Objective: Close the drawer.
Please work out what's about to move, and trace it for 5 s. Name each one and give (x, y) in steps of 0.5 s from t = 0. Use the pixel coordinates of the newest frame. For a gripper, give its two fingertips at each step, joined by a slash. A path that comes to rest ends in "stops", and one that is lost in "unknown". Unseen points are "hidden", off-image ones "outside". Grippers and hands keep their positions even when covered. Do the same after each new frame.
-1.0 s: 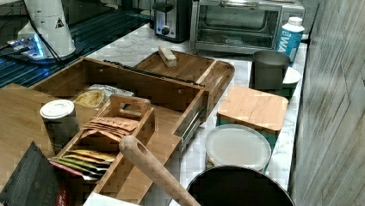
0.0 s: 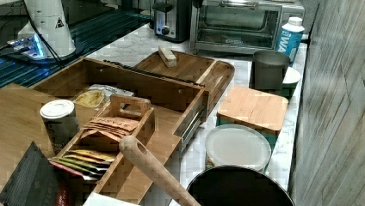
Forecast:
wooden drawer with black handle: (121, 104) (121, 104) (121, 104) (121, 104) (121, 104) (118, 107) (110, 115) (93, 133) (74, 151) stops
black robot gripper: (196, 7)/(198, 7) (194, 28)/(197, 28) (190, 46)/(194, 46) (184, 58)/(188, 59) (179, 71)/(182, 72) (167, 78)/(172, 79) (156, 88)/(161, 89) (140, 100)/(145, 101) (123, 110)/(128, 112) stops

